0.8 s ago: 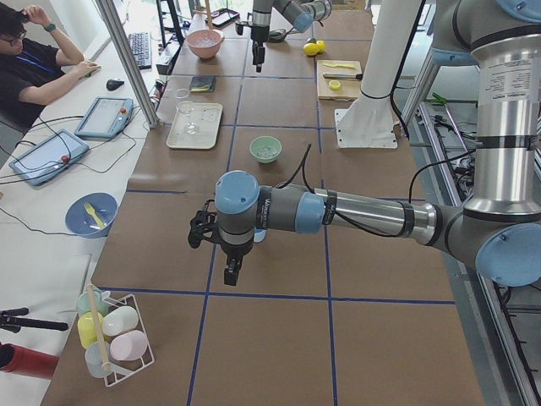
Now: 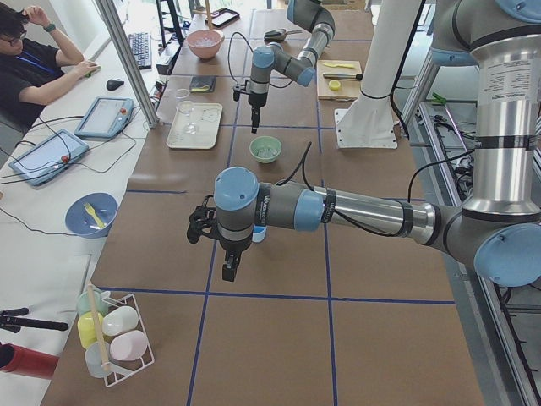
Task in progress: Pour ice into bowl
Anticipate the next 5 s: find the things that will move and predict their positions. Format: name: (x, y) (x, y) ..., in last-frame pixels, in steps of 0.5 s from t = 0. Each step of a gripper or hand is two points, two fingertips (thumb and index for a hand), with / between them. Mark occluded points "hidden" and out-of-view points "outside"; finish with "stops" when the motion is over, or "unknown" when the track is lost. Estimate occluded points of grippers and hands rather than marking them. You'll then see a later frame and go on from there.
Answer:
green bowl: (265, 149) (265, 149) (263, 145) (260, 140) (254, 117) (246, 69) (254, 66) (263, 62) (271, 59) stops
hand on the left: (25, 19)/(21, 12) (25, 19)/(21, 13) (24, 19)/(21, 13) (24, 19)/(20, 13) (24, 19)/(20, 13) (24, 19)/(19, 13) (23, 18)/(18, 12) (23, 17)/(17, 11) (22, 16)/(15, 10) (24, 29)/(20, 27) (24, 24)/(19, 19)
robot's right gripper: (252, 130)/(252, 119) (260, 138)/(259, 130) (263, 138)/(263, 137) (261, 134)/(261, 134) (248, 105)/(248, 104) (243, 62)/(242, 62) (260, 48)/(260, 48) (267, 50)/(267, 49) (267, 52)/(267, 51) (263, 44)/(260, 40) (261, 13)/(257, 6)

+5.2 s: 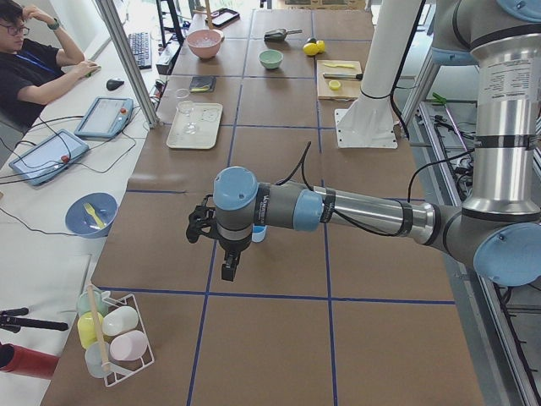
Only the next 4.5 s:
hand on the left: (24, 20)/(19, 14) (22, 14)/(16, 9) (21, 13)/(14, 8) (19, 20)/(14, 15) (16, 26)/(12, 22) (13, 31)/(8, 26) stops
robot's left gripper: (231, 276)/(239, 246) (231, 276)/(240, 246) (234, 280)/(242, 250) (238, 283)/(245, 253) (241, 285)/(248, 255) stops
robot's right gripper: (264, 2)/outside (273, 1)/outside (275, 2)/outside stops

